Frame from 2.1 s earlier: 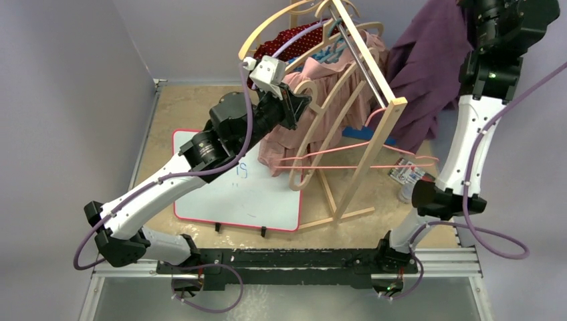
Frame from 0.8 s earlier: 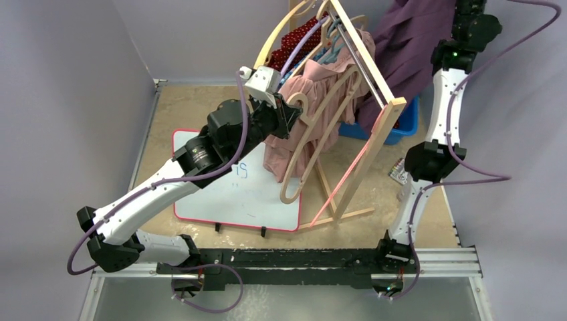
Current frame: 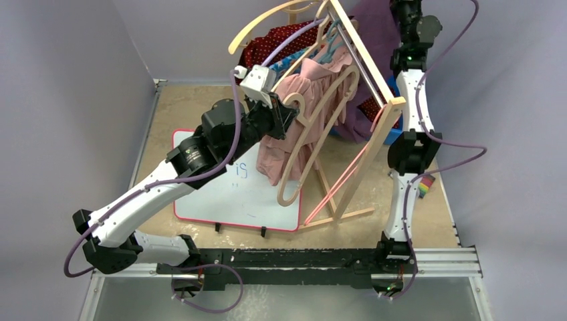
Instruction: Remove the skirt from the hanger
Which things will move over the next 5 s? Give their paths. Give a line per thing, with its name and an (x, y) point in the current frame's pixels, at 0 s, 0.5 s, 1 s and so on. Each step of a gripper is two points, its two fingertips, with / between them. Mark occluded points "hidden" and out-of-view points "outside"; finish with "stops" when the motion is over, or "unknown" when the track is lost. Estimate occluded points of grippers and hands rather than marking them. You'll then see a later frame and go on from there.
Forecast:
purple skirt: (372, 67) (386, 78) (386, 91) (385, 97) hidden hidden hidden hidden (383, 105) (383, 105) hidden
wooden hanger: (316, 131) (316, 130) (315, 129) (317, 127) (317, 127) (319, 129) (321, 135) (324, 142) (327, 149) stops
pink wire hanger: (349, 168) (356, 164) (349, 166) (353, 163) (350, 168) (353, 166) (355, 162) (355, 158) (356, 154) (361, 155) (363, 157)
robot's left gripper: (297, 109)/(298, 109) (295, 107)/(296, 108) (295, 106)/(295, 106) (296, 103)/(296, 103) (296, 104)/(297, 104) (302, 106)/(302, 106) (302, 107)/(303, 107) (314, 116)/(315, 116) (325, 120)/(325, 121) (326, 119)/(327, 120) (334, 120)/(335, 120)
robot's right gripper: outside (397, 41)/(397, 41) (375, 108)/(375, 108) (381, 76)/(381, 76) (382, 67)/(382, 67) (380, 103)/(380, 103) (386, 93)/(410, 97) (384, 113)/(406, 118) (397, 116)/(415, 122) (411, 89)/(439, 84) (381, 97)/(396, 82)

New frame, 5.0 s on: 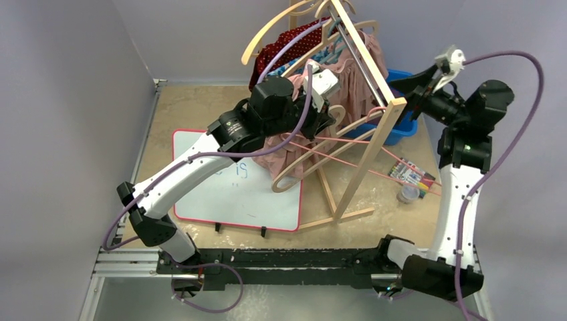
wooden hanger: (329, 145) (334, 140) (338, 138) (339, 139) (342, 142) (346, 143) (349, 144) (348, 132) (354, 132) (359, 133) (363, 133)
pink wire hanger: (363, 157) (360, 155) (356, 154) (356, 157) (354, 158) (355, 159) (355, 161) (354, 162) stops
robot's left gripper: (335, 119)/(335, 120) (342, 112)/(342, 112) (343, 106)/(344, 106) (343, 105)/(343, 106) (346, 110)/(346, 110) (349, 109)/(349, 110) (346, 111)/(346, 111) (342, 102)/(342, 103) (343, 110)/(343, 110) (346, 107)/(346, 107) (331, 94)/(349, 109)
robot's right gripper: (376, 100)/(389, 84) (348, 109)/(352, 97) (342, 103)/(346, 94) (341, 97)/(347, 89) (343, 101)/(356, 90) (353, 105)/(376, 100) (347, 111)/(369, 104) (347, 117)/(368, 109) (379, 89)/(398, 102) (370, 92)/(378, 101) (369, 95)/(370, 97)

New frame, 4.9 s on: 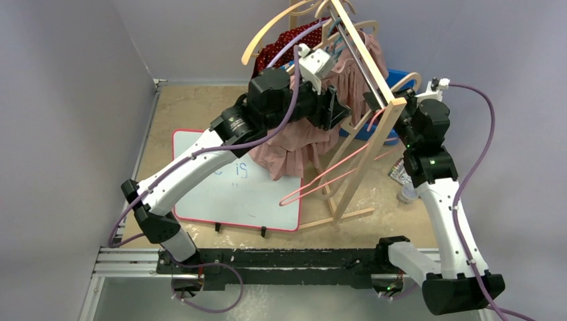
wooden hanger: (363, 133) (360, 130) (358, 125) (358, 123) (354, 124) (351, 124) (359, 123) (367, 124) (370, 128) (367, 130) (361, 123)
pink wire hanger: (352, 165) (353, 165) (353, 166) (353, 166) (353, 165) (351, 164) (349, 162) (342, 165) stops
robot's left gripper: (339, 100)/(351, 110) (284, 96)/(307, 112) (293, 149)/(306, 161) (303, 166)/(313, 176) (305, 167)/(305, 167) (309, 159)/(310, 159) (317, 156)/(317, 157) (320, 157)/(320, 157) (321, 160)/(321, 160) (316, 158)/(316, 158) (311, 149)/(312, 150)
robot's right gripper: (367, 95)/(369, 97) (373, 89)/(373, 91) (376, 79)/(375, 81) (374, 81)/(373, 84) (375, 85)/(374, 87) (379, 103)/(387, 115) (396, 99)/(422, 105) (424, 101)/(454, 108) stops

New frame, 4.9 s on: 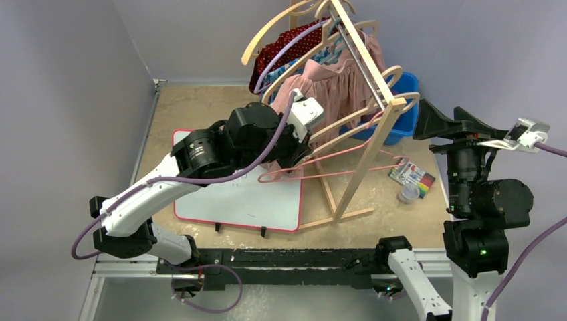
wooden hanger: (361, 123) (361, 123) (354, 123) (350, 129) (345, 133) (343, 135) (339, 136) (337, 135) stops
pink wire hanger: (338, 163) (338, 164) (359, 158) (356, 160) (352, 162) (344, 166) (343, 163) (339, 163) (343, 161) stops
wooden clothes rack: (353, 120) (353, 120) (353, 120) (349, 121) (346, 121) (345, 122) (339, 123) stops
robot's left gripper: (313, 149)/(313, 149) (309, 145)/(310, 146) (302, 141)/(302, 141) (293, 150)/(294, 150) (294, 150)/(295, 151) (290, 152)/(290, 152) (282, 153)/(282, 154) (290, 150)/(290, 150) (292, 149)/(292, 149) (289, 147)/(289, 148) (270, 132)/(285, 152)
robot's right gripper: (425, 98)/(456, 105) (425, 98)/(456, 105) (427, 99)/(458, 106) (427, 99)/(459, 106) (426, 99)/(458, 105) (389, 93)/(419, 86) (366, 96)/(391, 79) (367, 109)/(395, 92) (355, 112)/(372, 96) (349, 105)/(349, 104) (348, 107)/(348, 107)

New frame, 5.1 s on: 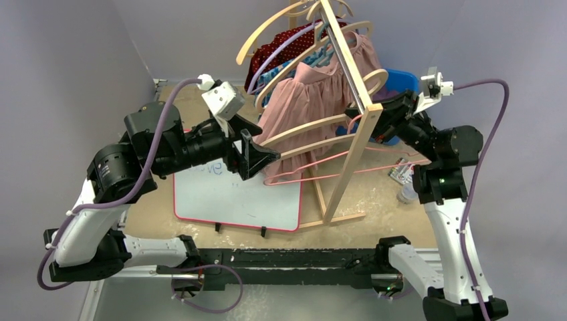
wooden hanger: (334, 134) (331, 135) (328, 134) (326, 134) (329, 138) (334, 145) (339, 152) (337, 166) (342, 160) (342, 155) (343, 152)
pink wire hanger: (344, 162) (340, 164) (337, 164) (340, 163) (342, 163) (341, 167) (340, 170) (338, 174) (343, 169) (340, 165) (342, 160)
robot's left gripper: (265, 131)/(281, 152) (263, 142)/(269, 150) (262, 143)/(263, 143) (257, 144)/(258, 144) (251, 154)/(251, 154) (269, 173)/(269, 174) (261, 160)/(270, 183) (244, 100)/(272, 115) (291, 64)/(321, 76) (299, 47)/(326, 58) (306, 31)/(325, 37)
robot's right gripper: (349, 107)/(350, 106) (344, 110)/(344, 109) (342, 110)/(342, 109) (338, 114)/(338, 109) (342, 114)/(347, 102) (391, 95)/(415, 83) (403, 96)/(431, 87) (418, 111)/(451, 103) (409, 122)/(441, 115) (409, 129)/(440, 122) (408, 130)/(439, 123)

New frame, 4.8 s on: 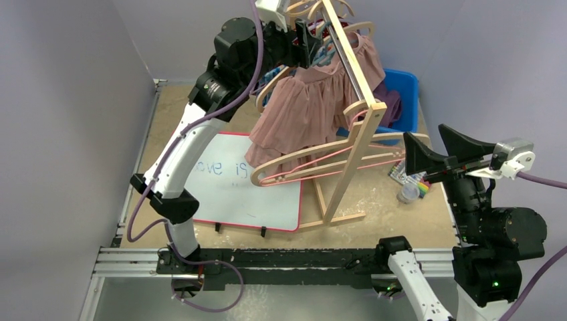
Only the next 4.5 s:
wooden hanger: (341, 153) (346, 150) (348, 151) (350, 151) (352, 150) (354, 148) (355, 146) (346, 153) (340, 162) (339, 167)
pink wire hanger: (340, 161) (346, 158) (348, 158) (349, 158) (351, 157) (354, 155) (358, 153) (349, 160) (343, 169) (342, 173)
pink ruffled skirt: (314, 106) (314, 106) (315, 105) (316, 103) (320, 103) (329, 103) (337, 104) (354, 95) (352, 92) (334, 112)
wooden clothes rack: (340, 123) (340, 123) (340, 123) (340, 123) (343, 122) (348, 120) (353, 118) (349, 120) stops
robot's left gripper: (300, 33)/(321, 39) (301, 44)/(326, 53) (283, 67)/(308, 77) (301, 81)/(308, 85) (310, 83)/(312, 84) (330, 81)/(331, 81) (345, 78)/(346, 77) (353, 69)/(353, 68) (353, 68)/(353, 67) (343, 100)/(344, 100)
robot's right gripper: (409, 129)/(439, 123) (407, 108)/(436, 105) (399, 103)/(426, 100) (401, 101)/(429, 98) (401, 102)/(430, 98) (403, 102)/(432, 98) (402, 102)/(431, 98) (407, 98)/(436, 95) (405, 82)/(434, 81) (383, 82)/(410, 80)

